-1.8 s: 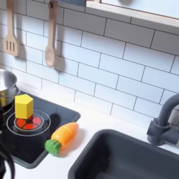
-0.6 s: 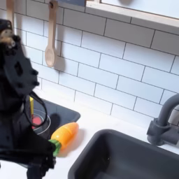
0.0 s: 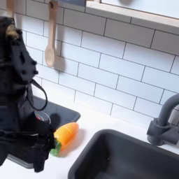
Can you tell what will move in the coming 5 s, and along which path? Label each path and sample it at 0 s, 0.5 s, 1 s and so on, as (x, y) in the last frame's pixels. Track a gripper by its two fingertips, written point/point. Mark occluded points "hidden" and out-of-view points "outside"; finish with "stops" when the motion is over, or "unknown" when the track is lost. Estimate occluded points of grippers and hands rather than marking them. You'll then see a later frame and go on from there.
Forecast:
gripper: (5, 161)/(39, 164) (11, 152)/(41, 154) (14, 140)/(42, 144) (16, 133)/(42, 141) (25, 135)/(50, 142) (34, 137)/(59, 143) (44, 123)/(69, 128) (45, 124)/(70, 129) (44, 128)/(68, 133) (44, 133)/(67, 139) (44, 133)/(67, 139)

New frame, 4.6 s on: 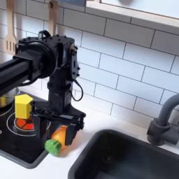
toy carrot: (62, 138) (61, 138) (59, 137) (57, 134) (58, 134) (60, 134) (56, 130) (51, 124) (45, 119) (41, 117) (36, 115)
gripper: (44, 133)/(67, 139) (44, 133)/(67, 138) (45, 132)/(68, 137) (49, 133)/(64, 136) (50, 134)/(64, 137) (51, 134)/(66, 137) (53, 128)/(68, 130) (49, 121)/(65, 123) (38, 119)/(53, 120) (31, 114)/(46, 116) (26, 111)/(41, 113)

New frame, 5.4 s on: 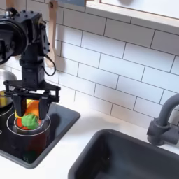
toy carrot: (32, 113) (30, 119) (29, 122) (30, 123) (32, 124) stops
gripper: (25, 111)/(40, 113) (23, 116)/(37, 117) (22, 121)/(36, 123) (21, 122)/(37, 124) (16, 121)/(40, 124) (16, 121)/(40, 124) (18, 115)/(42, 117) (17, 109)/(42, 112) (1, 110)/(28, 112) outside/(13, 120) outside/(7, 115)

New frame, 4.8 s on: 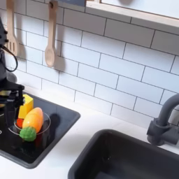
gripper: outside/(10, 120) outside/(6, 107) outside/(2, 100) outside outside outside outside outside outside outside outside

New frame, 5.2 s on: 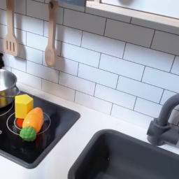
toy carrot: (32, 124) (32, 124) (33, 125) (37, 126) (41, 127) (43, 128) stops
yellow pentagonal block: (24, 107) (24, 107) (27, 107) (36, 108) (44, 109) (51, 111) (54, 111) stops
steel pot: (6, 88) (4, 89) (5, 92) (8, 95) (12, 99) (15, 101) (17, 102) stops
gripper: outside outside outside outside outside/(18, 102) (1, 107)/(23, 106) (5, 106)/(27, 105) (5, 104)/(27, 103) (5, 104)/(27, 103) (5, 102)/(27, 101) (6, 99)/(29, 98)

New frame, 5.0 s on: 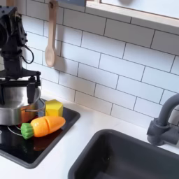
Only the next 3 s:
gripper: (6, 99)/(29, 98) (7, 95)/(30, 93) (6, 90)/(30, 88) (2, 100)/(27, 99) (0, 113)/(28, 113) (5, 131)/(34, 132) (2, 140)/(32, 142)

